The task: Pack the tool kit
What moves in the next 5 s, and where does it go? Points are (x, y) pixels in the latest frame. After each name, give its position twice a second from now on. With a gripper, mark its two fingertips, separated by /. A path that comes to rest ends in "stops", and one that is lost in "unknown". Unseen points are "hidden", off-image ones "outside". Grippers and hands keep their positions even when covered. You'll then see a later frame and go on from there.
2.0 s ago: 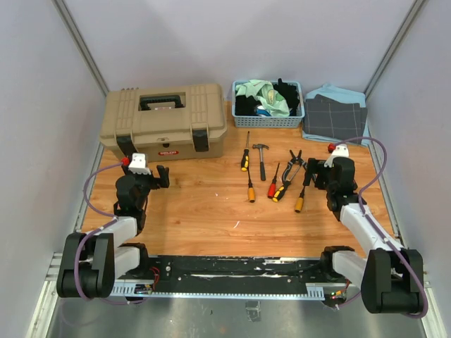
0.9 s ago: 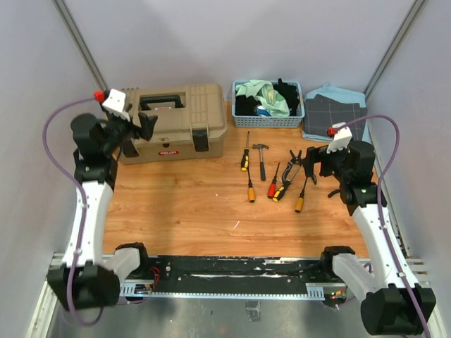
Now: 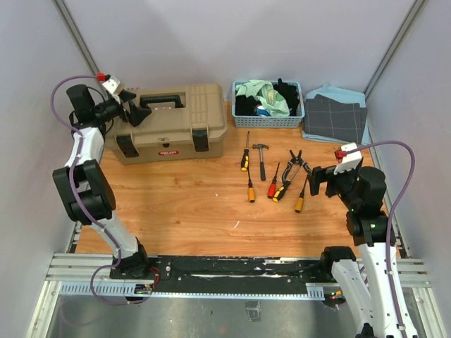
tan plastic toolbox: (164, 123) (166, 122) (168, 121) (166, 133) (167, 138) (167, 137) (167, 137) (167, 138) (168, 135) stops
robot's left gripper: (136, 96)/(150, 110) (148, 93)/(160, 106) (156, 100)/(160, 104) (154, 117)/(157, 119) (153, 122)/(156, 124) (155, 120)/(158, 122) (153, 123)/(156, 124) (153, 123)/(156, 125) (156, 120)/(159, 123) stops
robot's right gripper: (309, 174)/(336, 167) (309, 174)/(336, 168) (310, 173)/(337, 167) (297, 165)/(321, 163) (259, 138)/(277, 139) (246, 136)/(260, 131) (235, 137)/(245, 134) (227, 141)/(231, 132) (225, 151)/(232, 134) (222, 153)/(228, 135) (216, 153)/(221, 136)

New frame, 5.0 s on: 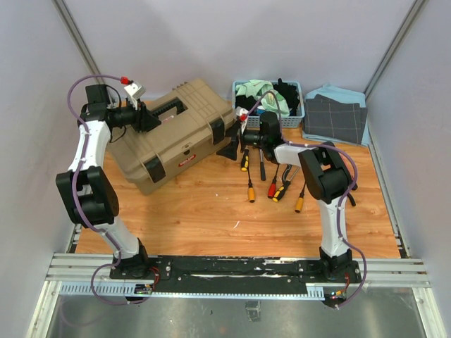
tan plastic toolbox: (171, 134) (171, 134) (170, 134) (170, 132) (168, 131) (167, 130) (168, 130) (169, 129) stops
robot's left gripper: (159, 119)/(162, 122) (159, 119)/(161, 122) (158, 118)/(161, 121) (158, 116)/(161, 118) (157, 115)/(160, 117) (156, 113)/(160, 115) (157, 113)/(160, 115) (157, 113)/(161, 114) stops
robot's right gripper: (216, 153)/(221, 136) (214, 150)/(220, 136) (213, 148)/(219, 136) (212, 143)/(218, 132) (211, 133)/(216, 128) (210, 130)/(213, 128) (212, 130)/(215, 130) (214, 132)/(219, 132) (220, 120)/(220, 120) (212, 121)/(220, 120) (203, 170)/(208, 156)

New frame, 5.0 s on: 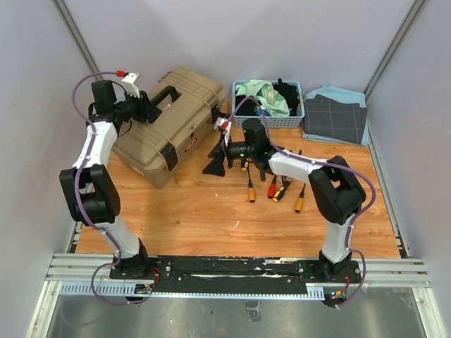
robot's right gripper: (203, 171)/(208, 157) (186, 185)/(186, 167) (177, 176)/(179, 158) (175, 176)/(177, 158) (171, 175)/(174, 158) (170, 171)/(172, 160) (168, 171)/(170, 161) (172, 181)/(175, 169) (170, 174)/(174, 163) (167, 172)/(170, 165) (166, 173)/(168, 168)

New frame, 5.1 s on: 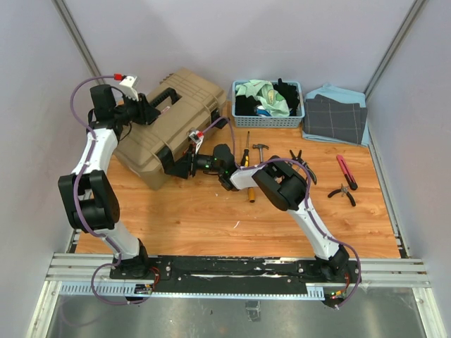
tan plastic toolbox: (167, 127) (168, 127) (169, 128) (169, 129) (170, 129) (171, 129) (172, 129) (173, 132) (174, 137) (178, 142) (180, 144)
robot's left gripper: (157, 111)/(161, 112) (158, 112)/(162, 113) (159, 113)/(163, 115) (159, 114)/(163, 115) (157, 113)/(161, 115) (159, 113)/(163, 115) (160, 114)/(164, 115) (160, 114)/(165, 116) (166, 123)/(169, 123) (167, 119)/(169, 117) (167, 120)/(168, 117)
robot's right gripper: (166, 172)/(168, 168) (168, 172)/(171, 170) (172, 173)/(174, 173) (169, 171)/(172, 168) (170, 171)/(170, 171) (174, 167)/(175, 166) (178, 169)/(183, 165) (179, 150)/(191, 143) (203, 156)/(218, 149) (221, 140)/(238, 138) (220, 139)/(231, 139)

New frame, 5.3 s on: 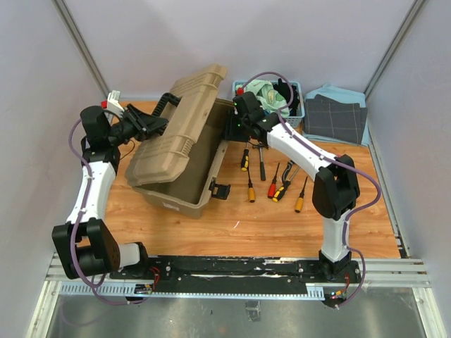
tan plastic toolbox: (181, 145) (177, 145) (171, 143) (166, 143) (167, 144) stops
robot's left gripper: (165, 121)/(166, 119) (148, 119)/(148, 115) (132, 119)/(132, 115) (117, 126)/(116, 122) (111, 139)/(113, 124) (90, 104)/(101, 94) (71, 70)/(88, 66) (112, 57)/(131, 63) (194, 67)/(213, 79) (226, 107)/(242, 122) (219, 115)/(235, 134)
robot's right gripper: (224, 137)/(231, 138) (225, 138)/(233, 138) (226, 139)/(234, 139) (219, 132)/(227, 131) (222, 131)/(229, 130) (220, 131)/(234, 130) (226, 114)/(247, 111) (319, 120)/(346, 122) (339, 150)/(367, 152) (339, 165)/(360, 164) (346, 164)/(363, 163)

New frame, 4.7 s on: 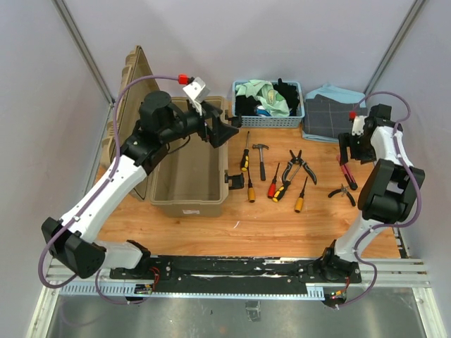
red and black utility knife: (347, 172) (345, 173) (344, 170) (346, 157) (319, 104) (290, 82) (266, 91) (254, 94) (252, 95) (230, 91) (209, 114)
robot's left gripper: (222, 111)/(238, 128) (219, 115)/(235, 133) (221, 110)/(238, 127) (218, 109)/(237, 123) (232, 119)/(247, 128) (248, 121)/(257, 130) (256, 113)/(263, 122) (258, 114)/(262, 120) (257, 118)/(259, 121) (240, 109)/(244, 112) (204, 132)/(211, 133)
robot's right gripper: (342, 164)/(361, 163) (344, 167)/(359, 166) (343, 177)/(346, 177) (345, 161)/(350, 161) (322, 113)/(325, 113) (290, 89)/(292, 89) (266, 95)/(267, 95) (251, 102)/(252, 102) (250, 103)/(254, 101) (269, 98)/(287, 92) (282, 112)/(306, 108)

